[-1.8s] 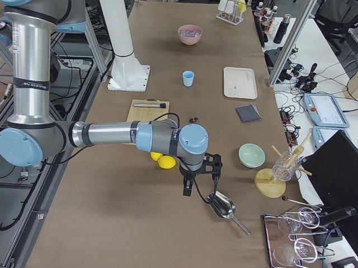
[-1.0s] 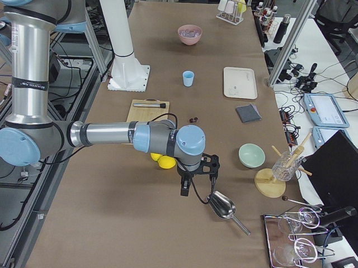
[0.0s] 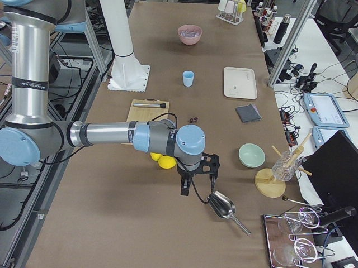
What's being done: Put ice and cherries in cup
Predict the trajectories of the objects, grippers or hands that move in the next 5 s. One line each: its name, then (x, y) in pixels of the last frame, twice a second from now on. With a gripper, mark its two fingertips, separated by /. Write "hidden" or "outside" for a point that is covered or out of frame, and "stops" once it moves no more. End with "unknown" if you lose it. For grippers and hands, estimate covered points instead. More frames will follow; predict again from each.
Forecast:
robot's left gripper: outside outside outside outside (199, 2)/(197, 6) (200, 16)/(195, 20) (202, 26)/(196, 31) (201, 30)/(195, 35) (199, 33)/(193, 37) stops

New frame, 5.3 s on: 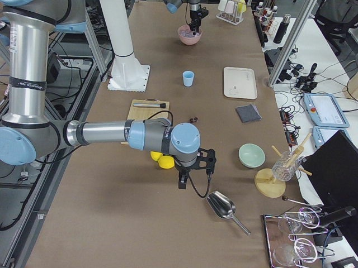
clear ice cube: (196, 34) (196, 34) (196, 34) (196, 34) (196, 34) (197, 34) (197, 34) (198, 34) (198, 34) (199, 31) (201, 28)
robot's left gripper: (195, 35)/(192, 37) (194, 36)/(193, 36) (195, 34)/(192, 36) (196, 32)/(191, 36) (197, 33)/(192, 37) (197, 34)/(193, 38) (197, 34)/(193, 38) (197, 35)/(193, 38) (197, 35)/(194, 38) (196, 36)/(194, 37) (198, 29)/(196, 31)

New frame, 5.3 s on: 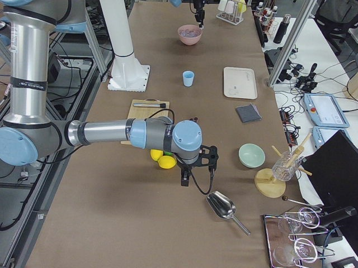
clear ice cube: (202, 27) (198, 42) (193, 56) (189, 69) (186, 70) hidden hidden hidden hidden hidden hidden
robot's left gripper: (200, 29)/(198, 30) (195, 45)/(194, 45) (190, 63)/(189, 64) (186, 70)/(185, 71) (184, 71)/(183, 72) (186, 70)/(185, 72) (192, 60)/(190, 63) (199, 38)/(197, 40) (196, 23)/(193, 27) (193, 24)/(190, 28) (192, 27)/(190, 32)
robot's right gripper: (188, 160)/(186, 181) (189, 159)/(188, 180) (190, 158)/(189, 179) (190, 158)/(189, 179) (190, 158)/(189, 178) (190, 155)/(190, 176) (191, 154)/(190, 175) stops

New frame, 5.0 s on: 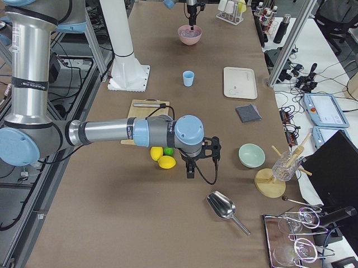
clear ice cube: (192, 33) (192, 33) (192, 33) (192, 33) (192, 33) (193, 31) (194, 29) (195, 34) (195, 44) (195, 53) hidden
robot's left gripper: (192, 27)/(190, 32) (192, 31)/(190, 35) (191, 33)/(189, 37) (191, 33)/(189, 37) (191, 34)/(189, 37) (191, 35)/(190, 37) (191, 33)/(190, 34) (195, 26)/(194, 27) (201, 30)/(201, 31) (195, 52)/(195, 52) (193, 64)/(192, 65)

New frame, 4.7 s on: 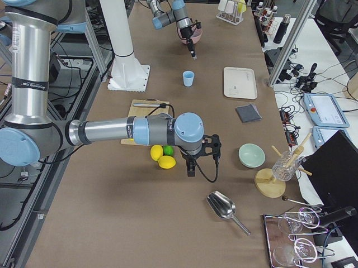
robot's left gripper: (193, 59)/(192, 59) (192, 68)/(191, 68) (188, 70)/(188, 71) (187, 67)/(186, 69) (187, 52)/(185, 55) (191, 31)/(188, 35) (192, 25)/(188, 30) (192, 26)/(189, 32) (191, 28)/(189, 33) (189, 31)/(187, 36) (189, 35)/(187, 40)

